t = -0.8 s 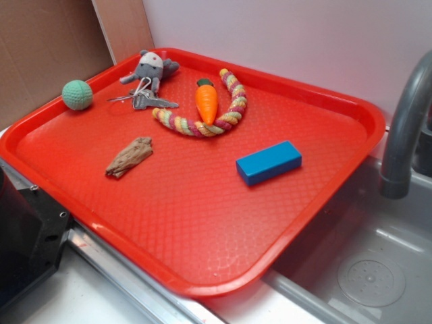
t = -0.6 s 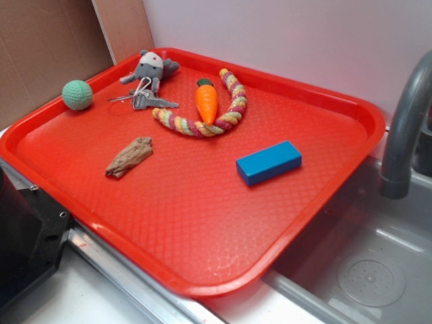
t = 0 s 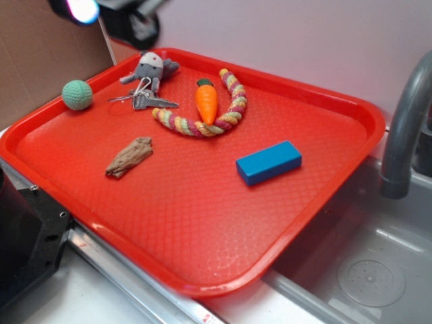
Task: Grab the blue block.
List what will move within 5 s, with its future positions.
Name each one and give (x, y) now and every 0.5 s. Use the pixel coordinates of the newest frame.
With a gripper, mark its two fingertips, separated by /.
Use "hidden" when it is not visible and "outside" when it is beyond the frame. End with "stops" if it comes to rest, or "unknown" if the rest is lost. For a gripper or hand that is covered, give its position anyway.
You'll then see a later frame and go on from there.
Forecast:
blue block: (269, 163) (269, 163) (269, 163) (269, 163) (264, 162) (255, 157) stops
robot's right gripper: (96, 22)/(143, 38) (129, 40)/(178, 57) (225, 103)/(262, 131) (255, 139)/(288, 174) (258, 153)/(289, 187) (257, 112)/(286, 139) (264, 79)/(293, 107) (202, 116)/(264, 131) (160, 132)/(224, 133) (162, 131)/(226, 131) (171, 163)/(231, 167)

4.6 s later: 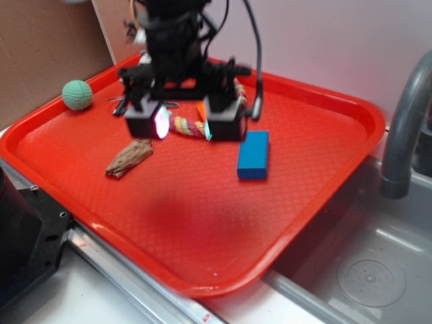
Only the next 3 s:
blue block: (253, 155) (253, 155) (253, 155) (253, 155) (253, 156) (220, 143) (141, 99)
robot's right gripper: (164, 138)/(227, 140) (181, 165)/(240, 169) (207, 151)/(264, 154) (230, 155)/(288, 157) (238, 154)/(292, 154) (217, 156)/(256, 159) (142, 87)/(177, 97)

